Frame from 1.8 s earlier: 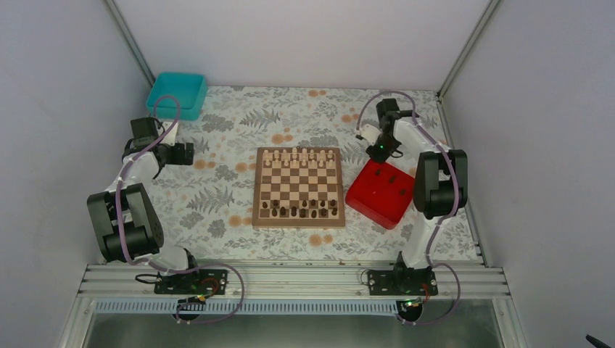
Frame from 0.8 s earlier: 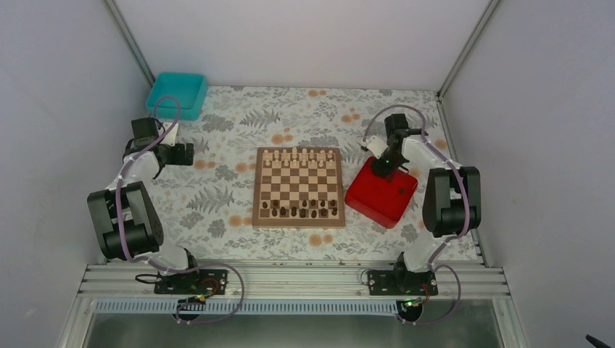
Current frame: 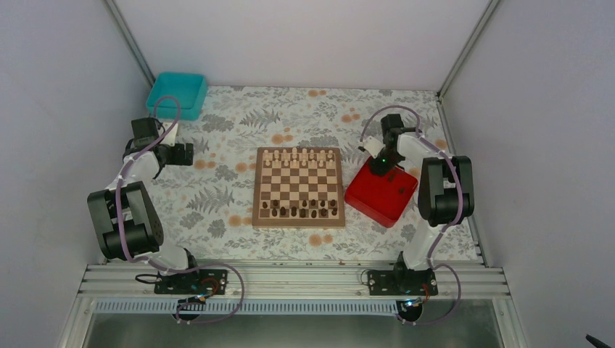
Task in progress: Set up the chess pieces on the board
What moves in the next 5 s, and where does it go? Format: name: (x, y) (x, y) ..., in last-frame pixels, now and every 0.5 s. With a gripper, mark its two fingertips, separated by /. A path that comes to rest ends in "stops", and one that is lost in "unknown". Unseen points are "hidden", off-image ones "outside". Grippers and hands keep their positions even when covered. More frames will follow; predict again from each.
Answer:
robot's right gripper: (373, 173)/(378, 168) (374, 173)/(378, 169) (375, 172)/(377, 171) (366, 153)/(367, 152) (296, 168)/(297, 166) (283, 193)/(283, 191) (283, 200)/(283, 198) (285, 204)/(285, 202) (285, 204)/(285, 201) (287, 201)/(287, 193) (351, 163)/(356, 155)

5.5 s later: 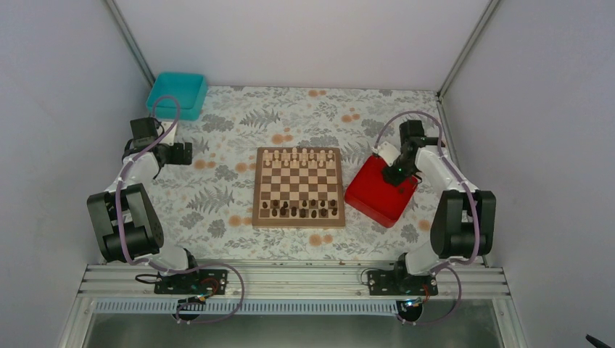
robot's right gripper: (386, 180)/(393, 174) (385, 179)/(393, 172) (386, 180)/(394, 174) (389, 181)/(391, 179) (360, 159)/(362, 157) (282, 178)/(282, 175) (264, 209)/(264, 206) (265, 213)/(264, 210) (264, 212)/(264, 209) (262, 210)/(261, 201) (306, 150)/(309, 138)

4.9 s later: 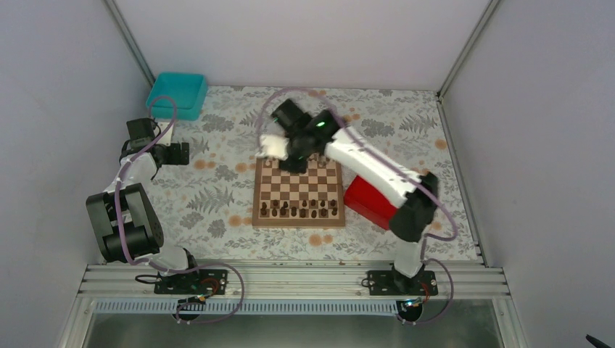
dark chess pawn: hidden (401, 192) hidden hidden hidden hidden hidden hidden hidden (294, 204) (294, 204)
robot's right gripper: (283, 168)/(284, 156) (389, 166)/(398, 157) (401, 188)/(410, 180) (399, 193)/(407, 186) (399, 197)/(406, 192) (399, 187)/(401, 185) (330, 166)/(331, 164) (296, 191)/(297, 188) (294, 197)/(294, 194) (294, 201)/(295, 199) (295, 202)/(295, 200)

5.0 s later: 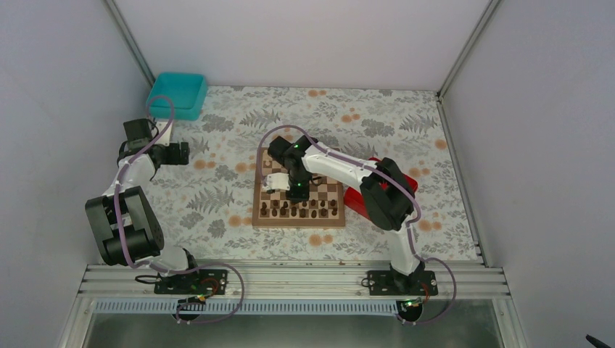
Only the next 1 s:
robot's right gripper: (295, 202)/(295, 200) (296, 203)/(296, 200) (297, 197)/(298, 186)

